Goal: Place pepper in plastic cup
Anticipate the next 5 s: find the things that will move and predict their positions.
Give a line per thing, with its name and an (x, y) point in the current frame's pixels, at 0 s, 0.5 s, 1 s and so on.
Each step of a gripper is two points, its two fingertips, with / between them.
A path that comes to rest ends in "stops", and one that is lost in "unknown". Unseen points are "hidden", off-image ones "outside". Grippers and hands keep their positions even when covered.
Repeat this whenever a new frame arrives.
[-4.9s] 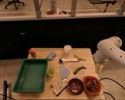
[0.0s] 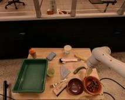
green pepper: (79, 69) (79, 69) (79, 69) (79, 69) (79, 69) (79, 69) (78, 68) (78, 68) (78, 67) (77, 66) (77, 66)
robot's right gripper: (86, 76)/(85, 64) (86, 76)/(83, 63) (86, 75)/(81, 63) (84, 75)/(79, 64) (82, 74)/(78, 65) (80, 71)/(79, 69) (80, 70)/(79, 70) (80, 69)/(80, 68) (80, 67)/(79, 67) (79, 67)/(78, 66) (78, 66)/(77, 65)

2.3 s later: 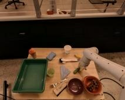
green pepper: (79, 69) (79, 69) (78, 68) (78, 67) (78, 67) (77, 66) (77, 66) (77, 66) (76, 67) (76, 67) (76, 68)
robot's right gripper: (81, 72)/(78, 67) (80, 70)/(79, 70) (80, 69)/(80, 69) (80, 68)/(80, 67) (79, 67)/(79, 66) (78, 66)/(78, 65) (77, 66)/(77, 65) (77, 65)/(76, 64) stops

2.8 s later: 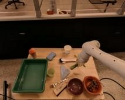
green pepper: (77, 65) (77, 66) (76, 66) (76, 67) (76, 67) (76, 68) (75, 68) (75, 69) (75, 69) (76, 71) (74, 70)
robot's right gripper: (78, 66)/(77, 65) (77, 65)/(77, 64) (77, 65)/(76, 64) (76, 64)/(76, 64) (76, 65)/(76, 64) (76, 65)/(76, 64) (76, 65)/(75, 65) (75, 66)/(75, 66) (76, 69)/(75, 68) (76, 71)/(76, 70) (75, 71)/(74, 70)

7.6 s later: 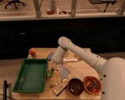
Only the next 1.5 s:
green pepper: (52, 71) (50, 72) (48, 72) (48, 72)
robot's right gripper: (52, 72)/(51, 72) (50, 73)/(49, 73) (48, 73)/(47, 73) (47, 73)/(47, 73)

